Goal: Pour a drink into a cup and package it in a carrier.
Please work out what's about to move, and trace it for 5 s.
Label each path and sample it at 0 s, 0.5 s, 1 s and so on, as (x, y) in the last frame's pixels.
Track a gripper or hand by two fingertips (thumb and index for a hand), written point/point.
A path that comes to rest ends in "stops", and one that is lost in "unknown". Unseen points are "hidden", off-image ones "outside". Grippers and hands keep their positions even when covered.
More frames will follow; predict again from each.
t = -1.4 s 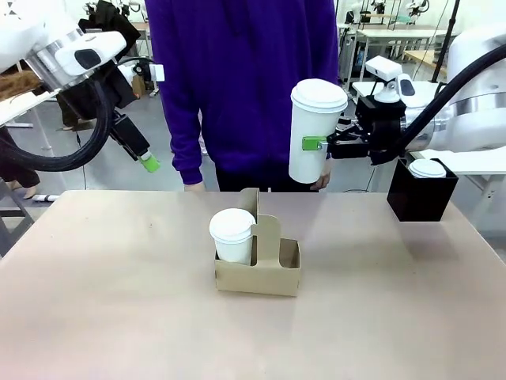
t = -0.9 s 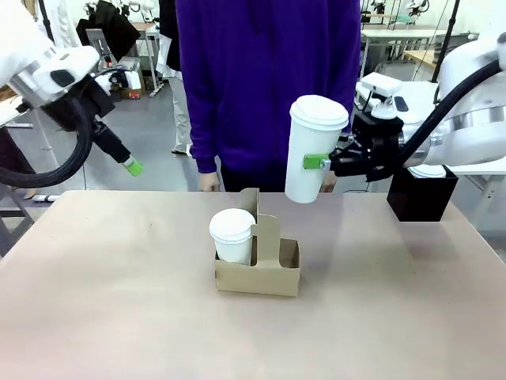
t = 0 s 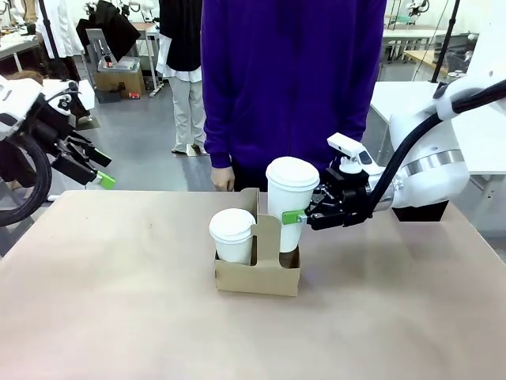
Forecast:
white lidded paper cup: (289, 204) (288, 218) (287, 232) (285, 241) (285, 245) (283, 248) stops
hand on the left: (231, 190)/(225, 195) (232, 190)/(225, 194) (232, 190)/(225, 194) (231, 190)/(225, 194) (230, 190)/(225, 194) (231, 190)/(225, 194) (230, 190)/(224, 194) (229, 190)/(223, 194) (232, 189)/(226, 193) (259, 147)/(257, 154) (263, 209)/(253, 221)
robot's right gripper: (268, 198)/(282, 217) (268, 211)/(281, 231) (267, 224)/(280, 244) (266, 233)/(279, 253) (267, 238)/(281, 259) (275, 235)/(291, 259) (298, 226)/(312, 251) (354, 229)/(364, 250) (414, 224)/(416, 234) (422, 230)/(422, 238) (422, 230)/(421, 238)

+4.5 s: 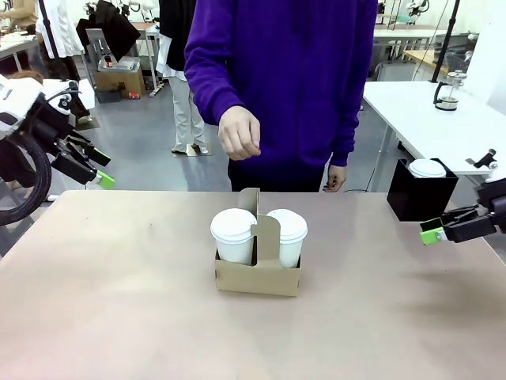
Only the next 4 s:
white lidded paper cup: (283, 249) (283, 249) (289, 219) (318, 147) hidden (461, 96) (472, 94) stops
white lidded paper cup: (236, 247) (236, 245) (244, 226) (297, 150) (376, 113) (425, 99) (452, 96) (460, 98) (461, 98)
brown cardboard cup carrier: (258, 253) (259, 253) (266, 230) (307, 154) (375, 116) (435, 103) (463, 98) (468, 98) (468, 99)
hand on the left: (259, 147)/(257, 154) (263, 209)/(253, 221) (274, 182)/(269, 190) (324, 106)/(318, 112) (396, 73)/(393, 81) (453, 64)/(450, 72) (482, 63)/(478, 70) (489, 61)/(483, 69) (486, 54)/(482, 63)
hand on the right: (328, 184)/(323, 188) (328, 181)/(323, 185) (315, 159)/(313, 165) outside outside outside outside outside outside

